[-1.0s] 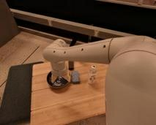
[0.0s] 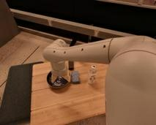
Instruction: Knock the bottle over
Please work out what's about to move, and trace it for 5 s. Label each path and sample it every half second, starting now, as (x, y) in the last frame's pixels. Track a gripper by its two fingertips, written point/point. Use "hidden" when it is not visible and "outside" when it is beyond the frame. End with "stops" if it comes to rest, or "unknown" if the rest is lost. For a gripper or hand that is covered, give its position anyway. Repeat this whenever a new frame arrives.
white patterned bottle: (92, 75) (92, 75) (92, 75) (92, 75) (92, 75) (92, 75) (92, 74) (89, 72) (83, 69) (81, 68) (79, 68)
robot's right gripper: (54, 83)/(69, 81) (54, 82)/(69, 81) (54, 82)/(69, 81) (54, 82)/(69, 81) (61, 77)/(76, 76) (73, 79)/(88, 82) (84, 77)/(98, 80) (77, 68)/(90, 67) (69, 59)/(82, 56) (67, 68)/(82, 65) (67, 71)/(82, 68)

